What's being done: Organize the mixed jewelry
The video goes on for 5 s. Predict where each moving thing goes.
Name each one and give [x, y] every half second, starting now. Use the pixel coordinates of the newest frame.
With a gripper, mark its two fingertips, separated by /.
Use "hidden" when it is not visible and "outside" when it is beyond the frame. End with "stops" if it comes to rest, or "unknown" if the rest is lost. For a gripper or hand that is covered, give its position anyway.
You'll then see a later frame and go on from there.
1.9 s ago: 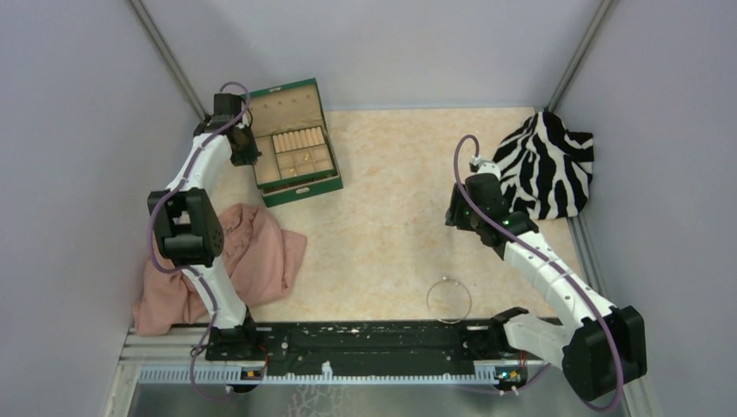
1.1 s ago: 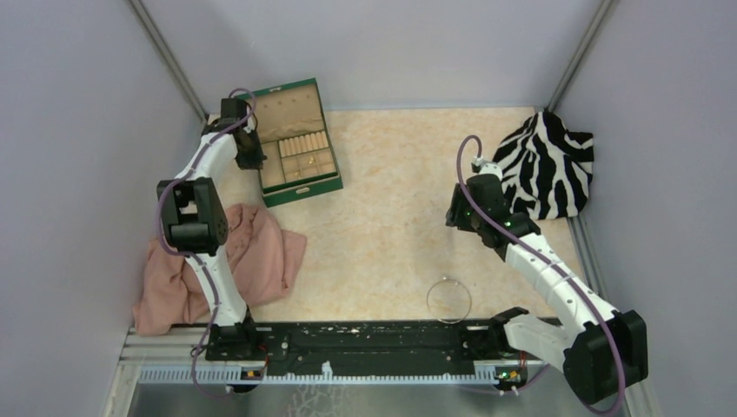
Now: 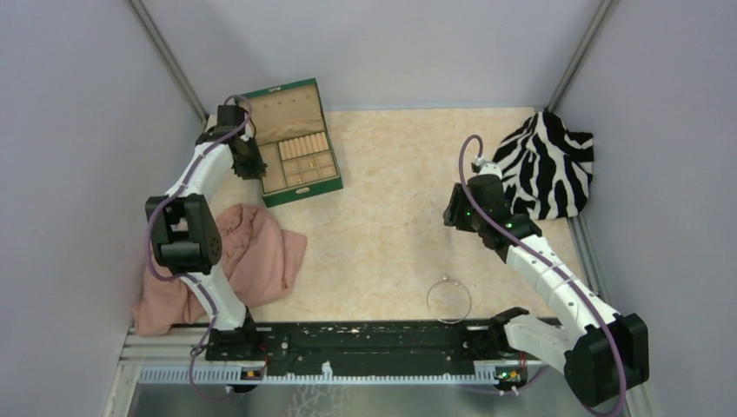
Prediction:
green jewelry box: [289, 142] [289, 142] [289, 142] [289, 142] [289, 142] [289, 142] [289, 142] [289, 142] [289, 142] [319, 149] [345, 157]
beige compartment tray: [297, 161] [297, 161] [297, 161] [296, 158] [296, 160] [297, 165] [297, 166] [297, 166] [297, 166] [322, 173] [346, 181]
robot's left gripper: [261, 176]/[266, 175] [280, 171]/[292, 168] [280, 171]/[285, 170] [283, 166]/[283, 166] [284, 167]/[284, 167] [285, 173]/[285, 173] [282, 175]/[293, 172] [245, 178]/[268, 172] [254, 188]/[263, 184] [277, 186]/[277, 186] [319, 192]/[319, 192]
robot's right gripper: [446, 213]/[460, 216] [445, 213]/[459, 216] [446, 214]/[460, 217] [446, 214]/[460, 217] [446, 214]/[460, 217] [446, 214]/[460, 217] [445, 214]/[459, 217] [442, 214]/[456, 217] [443, 217]/[457, 219] [445, 216]/[459, 219] [449, 244]/[462, 247]

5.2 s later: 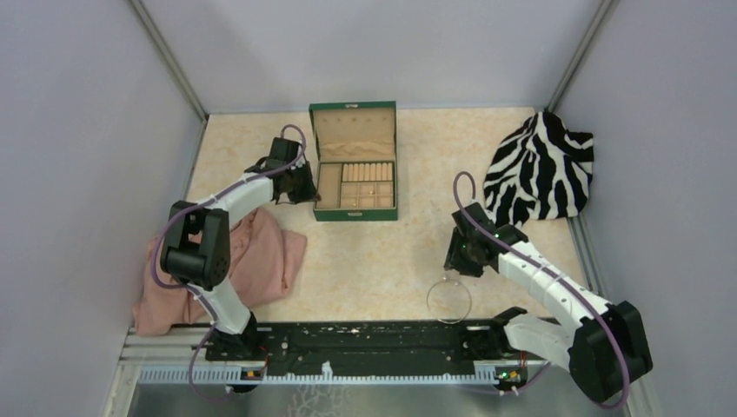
thin silver hoop necklace: [449, 301] [449, 301] [440, 279] [420, 261] [402, 265] [402, 265] [403, 266] [399, 260] [393, 249] [390, 236] [390, 227]
robot's left gripper: [320, 198]/[320, 198] [321, 201]/[331, 197] [313, 193]/[325, 190] [306, 194]/[318, 190] [328, 211]/[341, 212] [376, 258]/[388, 264] [382, 252]/[389, 256] [383, 252]/[383, 252] [373, 237]/[373, 237] [368, 227]/[368, 227] [356, 226]/[373, 226]
robot's right gripper: [447, 267]/[459, 271] [440, 276]/[451, 278] [438, 272]/[442, 273] [387, 253]/[393, 249] [395, 245]/[419, 240] [429, 259]/[452, 264] [427, 257]/[450, 263] [426, 257]/[449, 263] [403, 253]/[423, 259] [398, 241]/[405, 244] [399, 232]/[399, 232]

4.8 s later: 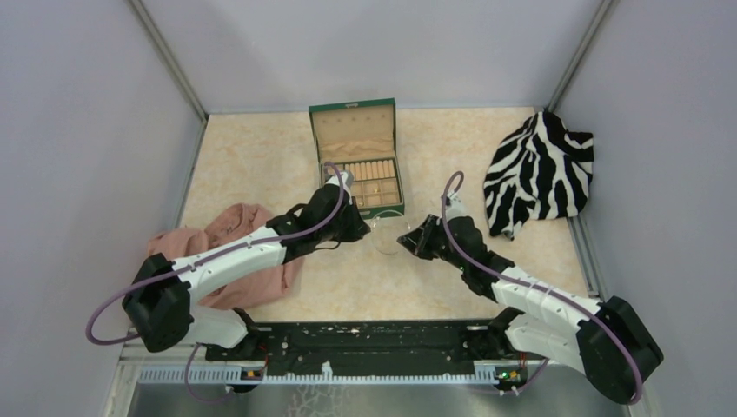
thin silver hoop necklace: [390, 233] [383, 222] [376, 227] [373, 239] [373, 236] [376, 211] [359, 171] [339, 140] [336, 139] stops
robot's left gripper: [366, 228]/[367, 228] [334, 207]/[350, 212] [352, 220]/[357, 234] [357, 225]/[359, 236] [360, 231]/[360, 231] [358, 206]/[358, 206] [352, 164]/[352, 164] [323, 136]/[323, 136] stops
robot's right gripper: [399, 238]/[400, 238] [394, 216]/[394, 215] [385, 234]/[385, 233] [383, 239]/[383, 239] [382, 240]/[382, 240] [388, 232]/[409, 215] [429, 198]/[462, 193] [436, 200]/[470, 198] stops

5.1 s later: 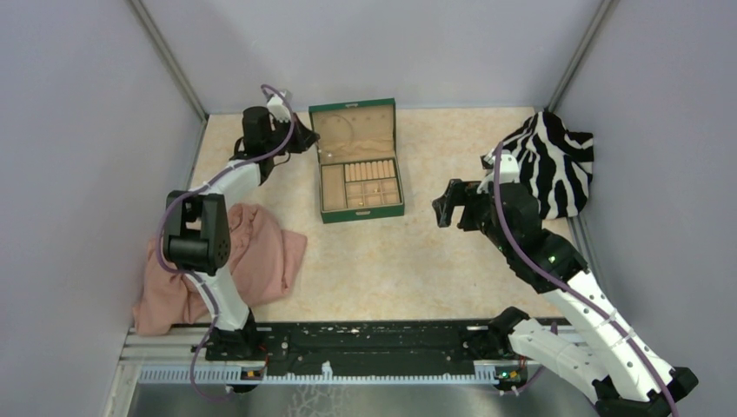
green jewelry box: [357, 160] [357, 160] [357, 160] [357, 160] [357, 160] [359, 170] [362, 185] stops
robot's left gripper: [318, 136]/[318, 136] [315, 138]/[323, 137] [281, 121]/[308, 121] [277, 112]/[307, 113] [295, 88]/[323, 84] [309, 122]/[335, 118] [340, 160]/[369, 168] [349, 189]/[377, 192] [329, 151]/[363, 155] [303, 140]/[340, 144] [301, 140]/[338, 144]
robot's right gripper: [435, 201]/[469, 199] [433, 202]/[467, 200] [426, 200]/[460, 198] [425, 201]/[458, 199] [419, 204]/[451, 201] [419, 203]/[450, 201] [417, 202]/[449, 200] [423, 205]/[455, 204] [428, 203]/[460, 203] [485, 170]/[527, 182] [488, 164]/[531, 177]

